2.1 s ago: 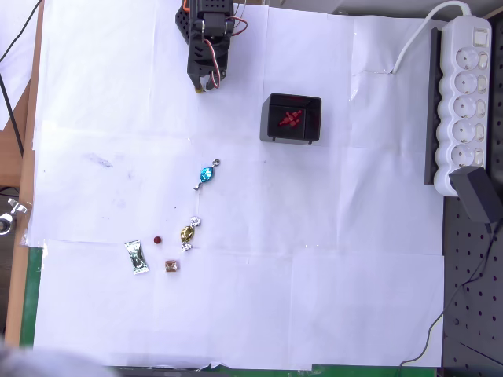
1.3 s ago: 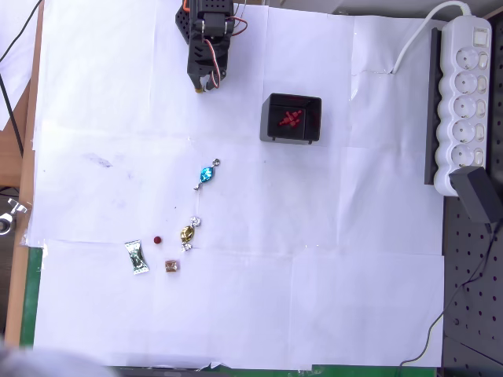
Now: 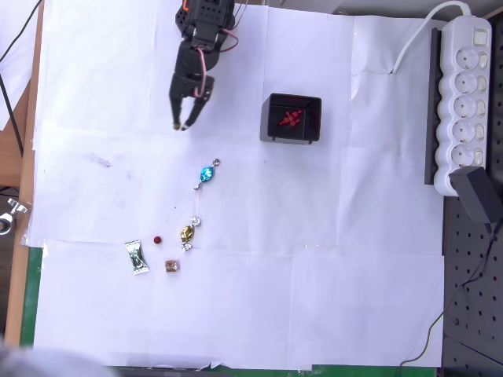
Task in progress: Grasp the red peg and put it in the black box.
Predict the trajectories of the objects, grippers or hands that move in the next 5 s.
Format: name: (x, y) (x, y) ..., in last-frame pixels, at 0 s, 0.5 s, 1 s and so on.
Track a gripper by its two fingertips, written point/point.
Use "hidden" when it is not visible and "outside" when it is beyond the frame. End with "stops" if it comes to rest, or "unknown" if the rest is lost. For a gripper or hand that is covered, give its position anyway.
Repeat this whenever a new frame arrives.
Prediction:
black robot gripper: (177, 128)/(183, 129) (156, 137)/(163, 139) (162, 147)/(168, 148) (160, 165)/(167, 167) (156, 181)/(162, 182) (156, 188)/(163, 189) (157, 196)/(163, 197) (153, 201)/(159, 202) (149, 205)/(155, 207) (146, 210)/(153, 212) (146, 215)/(156, 219)

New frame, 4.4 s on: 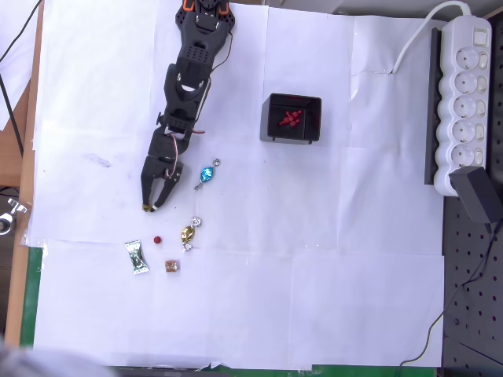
black robot gripper: (146, 209)/(152, 210) (145, 214)/(153, 217) (150, 221)/(166, 226) (150, 222)/(173, 229) (148, 229)/(170, 236) (147, 233)/(169, 240) (149, 237)/(171, 244) (149, 237)/(171, 244) (149, 238)/(171, 245) (149, 239)/(168, 245) (150, 240)/(160, 243)

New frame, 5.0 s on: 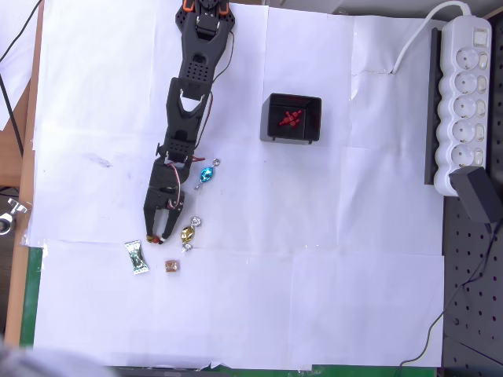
red peg: (156, 240) (156, 240) (158, 232) (167, 216) (177, 193) (226, 167) hidden (293, 119) (292, 121) (288, 126) (288, 126)
black robot gripper: (150, 240)/(160, 243) (150, 240)/(160, 243) (152, 233)/(163, 236) (161, 217)/(173, 220) (171, 192)/(183, 196) (219, 167)/(232, 167) (277, 136)/(288, 131) (288, 119)/(299, 116) (287, 119)/(307, 116) (281, 118)/(328, 116) (261, 117)/(270, 114)

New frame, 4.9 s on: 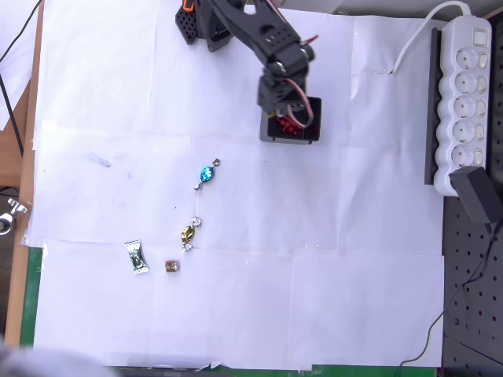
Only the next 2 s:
black robot gripper: (271, 115)/(281, 113) (218, 121)/(226, 120) (197, 119)/(204, 119) (199, 107)/(206, 106) (201, 92)/(208, 90)

